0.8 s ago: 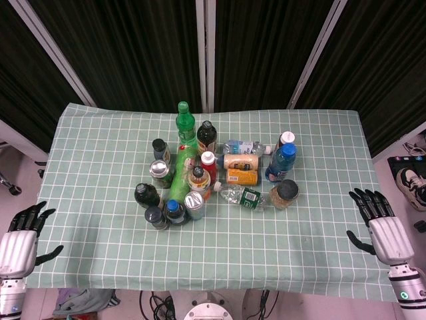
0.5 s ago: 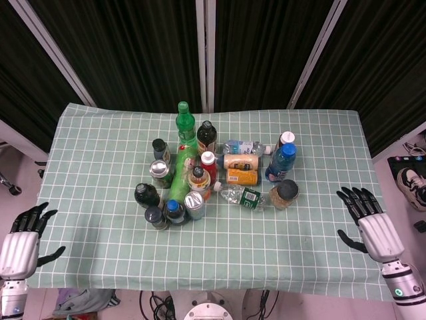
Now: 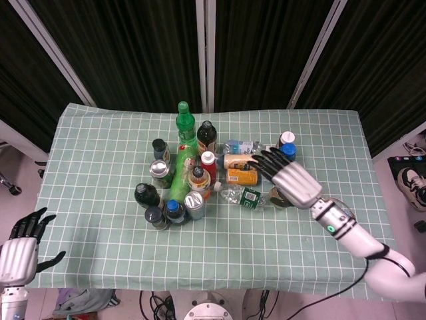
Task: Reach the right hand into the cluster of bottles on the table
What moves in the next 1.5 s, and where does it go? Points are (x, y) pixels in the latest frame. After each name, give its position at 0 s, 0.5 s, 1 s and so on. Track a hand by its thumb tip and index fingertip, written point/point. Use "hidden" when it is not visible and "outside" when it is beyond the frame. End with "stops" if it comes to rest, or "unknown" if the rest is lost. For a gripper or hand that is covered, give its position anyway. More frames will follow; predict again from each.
orange drink bottle with dark cap: (199, 183) (199, 183) (197, 183) (189, 185)
left robot hand: (65, 252)/(55, 216) (57, 257)/(45, 221) (54, 259)/(41, 223) (51, 259)/(37, 224)
right robot hand: (270, 191)/(248, 162) (207, 178)/(186, 154) (202, 185)/(178, 157) (198, 190)/(178, 169)

